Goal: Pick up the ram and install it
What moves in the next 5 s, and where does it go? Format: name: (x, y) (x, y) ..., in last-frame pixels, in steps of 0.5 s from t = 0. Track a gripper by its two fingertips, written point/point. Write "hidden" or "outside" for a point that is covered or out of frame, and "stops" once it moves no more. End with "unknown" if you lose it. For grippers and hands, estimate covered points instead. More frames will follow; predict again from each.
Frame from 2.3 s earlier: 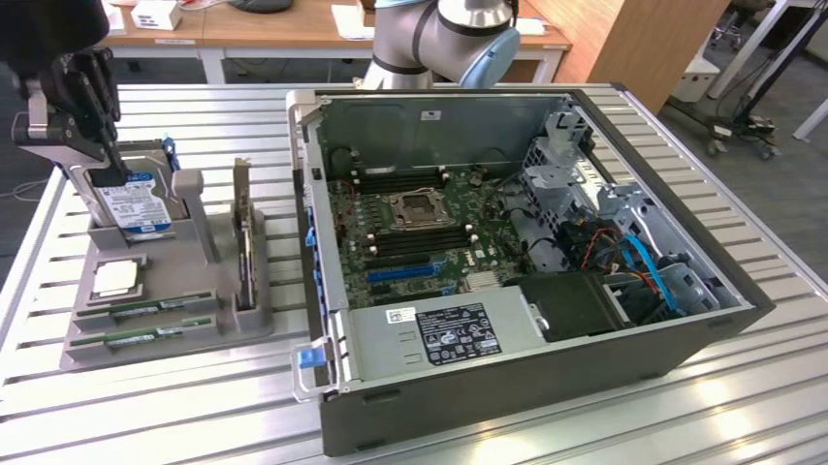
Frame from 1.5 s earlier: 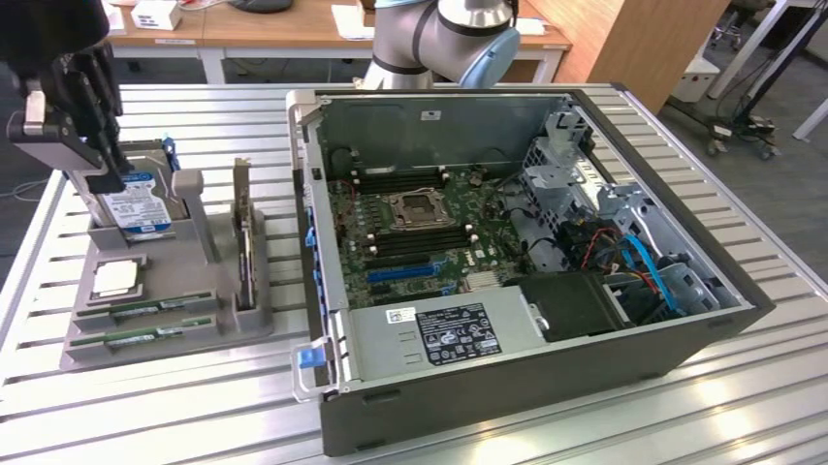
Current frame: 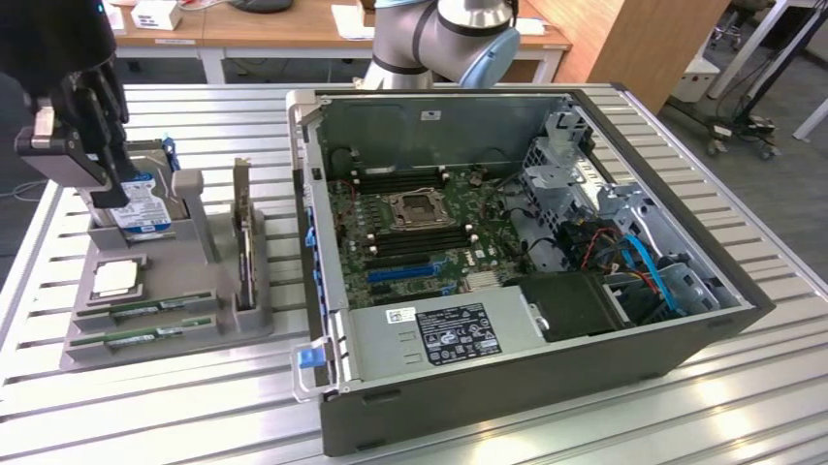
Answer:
gripper: (122, 179)/(114, 204) (126, 187)/(118, 211) (129, 193)/(122, 218) (132, 199)/(125, 224) (132, 201)/(125, 225) (132, 202)/(125, 227) (131, 206)/(124, 231) (130, 210)/(123, 236) (129, 216)/(122, 243) stops

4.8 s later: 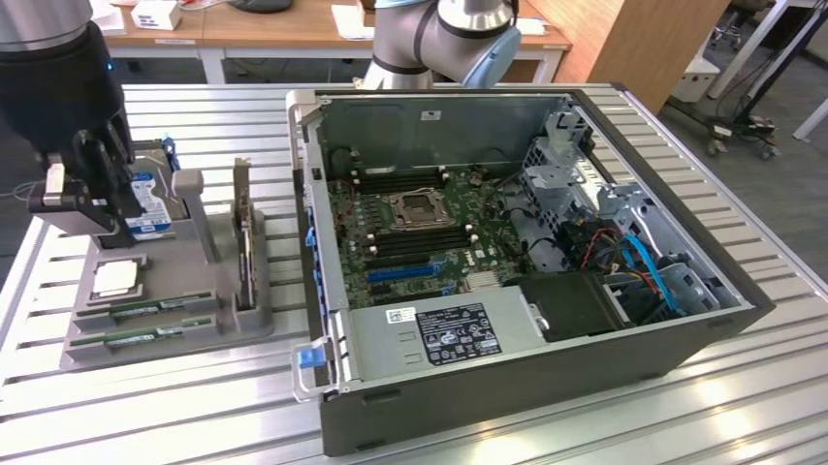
gripper: (129, 218)/(121, 245) (131, 222)/(124, 249) (139, 238)/(133, 264) (142, 243)/(136, 269) (144, 247)/(138, 273) (147, 252)/(141, 278) (149, 256)/(143, 282) (152, 261)/(146, 287) (154, 265)/(148, 291) stops

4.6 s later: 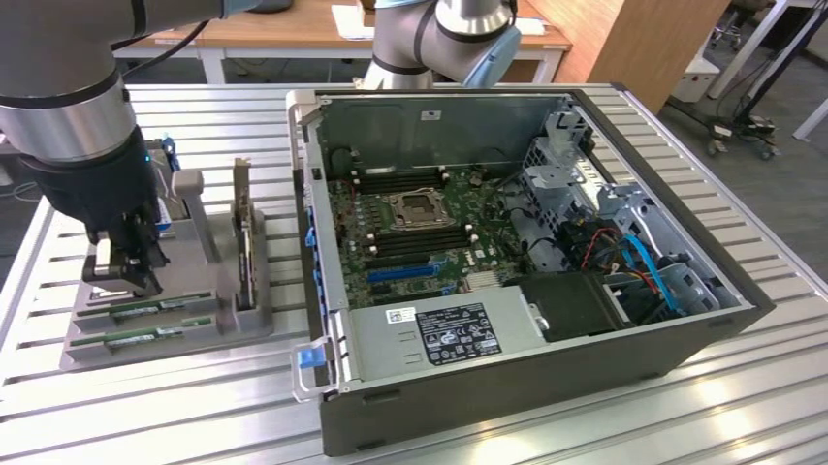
gripper: (155, 267)/(149, 293) (154, 271)/(149, 297) (154, 273)/(148, 299) (155, 275)/(150, 301) (156, 278)/(151, 304) (156, 279)/(152, 305) (156, 281)/(151, 307) (157, 283)/(152, 309) (159, 287)/(154, 313) stops

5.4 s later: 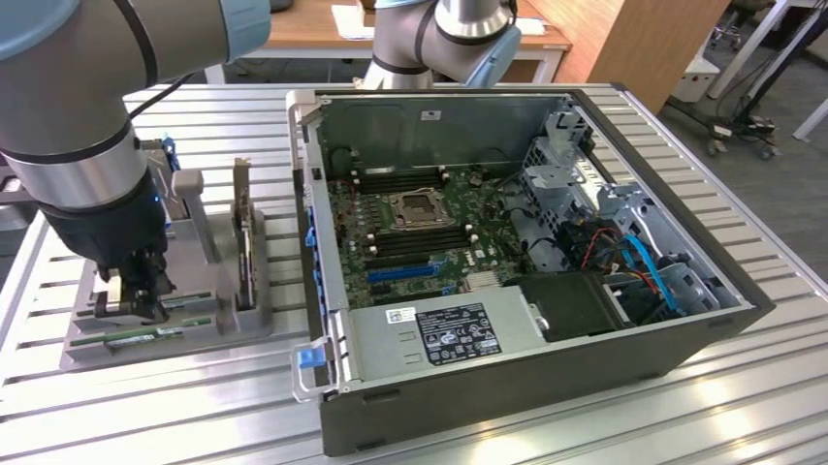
gripper: (161, 294)/(156, 320) (162, 295)/(157, 321) (163, 298)/(159, 324) (165, 301)/(160, 327) (165, 303)/(160, 329) (165, 305)/(160, 331) (166, 308)/(162, 334) stops

